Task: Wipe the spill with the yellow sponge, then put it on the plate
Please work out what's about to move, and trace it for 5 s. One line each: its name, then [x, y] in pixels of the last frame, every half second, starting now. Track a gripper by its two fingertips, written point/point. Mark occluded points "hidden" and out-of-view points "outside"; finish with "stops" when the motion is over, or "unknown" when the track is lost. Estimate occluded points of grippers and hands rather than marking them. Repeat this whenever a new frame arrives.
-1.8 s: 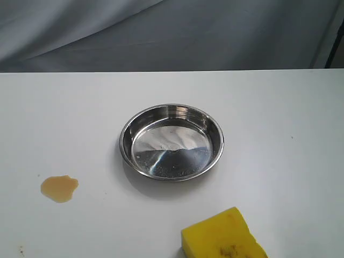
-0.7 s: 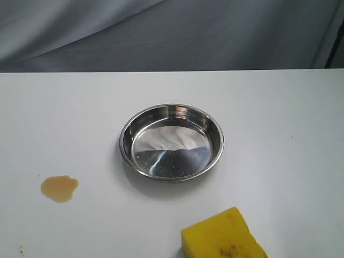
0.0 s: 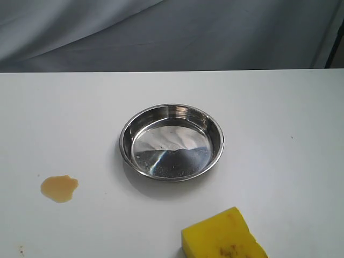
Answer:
yellow sponge: [224, 241] [224, 241] [224, 241] [224, 241] [224, 241] [224, 241] [224, 241] [222, 244] [222, 244] [232, 234] [237, 231]
robot's right gripper: outside outside [254, 70]/[254, 70] [232, 114]/[232, 114] [209, 211]/[209, 211] [218, 237]/[225, 203] [211, 242]/[232, 189] outside/[238, 216] outside/[233, 235] [217, 248]/[228, 227] [233, 203]/[241, 188]

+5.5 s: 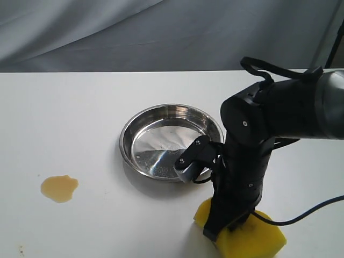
yellow sponge: [241, 230] [196, 248] [180, 214] [200, 200] [227, 195] [212, 209] [154, 206] [93, 184] [57, 164] [37, 153] [42, 163]
robot's right gripper: [226, 225]/[234, 213] outside/[190, 257] [170, 215]/[173, 202] [197, 197]/[198, 183] [218, 189]/[218, 176] [216, 197]/[216, 184] [138, 209]/[139, 196] [80, 171]/[85, 160] [46, 163]/[55, 154] [31, 150]/[39, 142] [36, 158]/[43, 149]

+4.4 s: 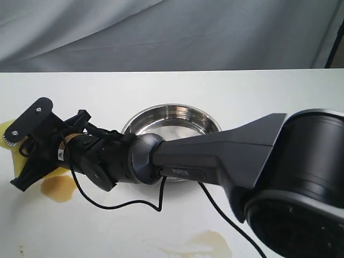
yellow sponge: [37, 152] [41, 161] [46, 170] [59, 177] [77, 181] [90, 182] [80, 174] [70, 166] [61, 158] [69, 170] [79, 181]
robot's right gripper: [27, 144]/[36, 136] [35, 157]/[42, 148] [41, 164]/[47, 156] [60, 175]/[64, 166] [72, 176]/[75, 167] [89, 183]/[93, 173] [81, 189]/[84, 181] [48, 177]/[53, 169] [57, 148]/[64, 142] [49, 146]/[56, 140] [83, 180]/[89, 174]

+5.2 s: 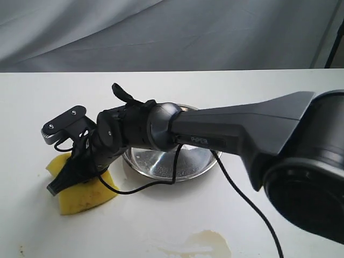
yellow sponge: [82, 183] [42, 182] [37, 190] [74, 185] [96, 184] [82, 180] [75, 196] [69, 212] [73, 219] [95, 214] [140, 222]
robot's right gripper: [75, 178]/[82, 173] [31, 176]/[39, 173] [30, 184]/[38, 181] [77, 178]/[83, 175] [95, 177]/[101, 173] [63, 162]/[70, 158] [29, 184]/[36, 181] [42, 221]/[48, 216] [67, 211]/[72, 205] [89, 204]/[93, 198] [129, 224]/[133, 217]

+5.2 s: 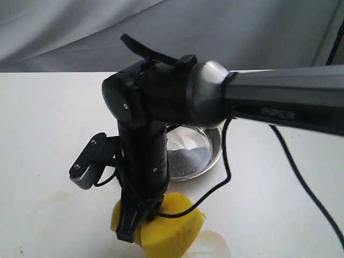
yellow sponge: [159, 225] [231, 241] [238, 246] [227, 245] [133, 243] [70, 228] [59, 188] [75, 195] [56, 226] [58, 221] [80, 194]
robot's right gripper: [145, 220]/[148, 211] [214, 237]/[215, 228] [223, 254]/[224, 245] outside/[213, 249] [123, 254]/[127, 246] [62, 225]/[67, 219] [59, 181]/[65, 176] [71, 175]/[76, 171] [41, 236]/[46, 229] [29, 220]/[34, 214] [78, 174]/[84, 170]

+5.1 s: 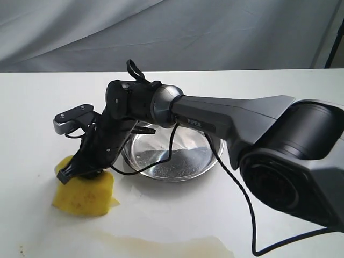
yellow sponge: [85, 188] [90, 205] [95, 222] [126, 240] [183, 245] [187, 242] [142, 230] [90, 206] [83, 169] [126, 117] [152, 86]
robot's right gripper: [83, 184]/[88, 180] [91, 206]/[96, 201] [90, 221]/[93, 213] [115, 241]/[118, 233] [178, 249]/[179, 240] [201, 248]/[202, 238] [120, 224]/[123, 216] [77, 196]/[81, 190] [54, 170]/[58, 164] [81, 98]/[85, 90] [156, 84]/[161, 79]

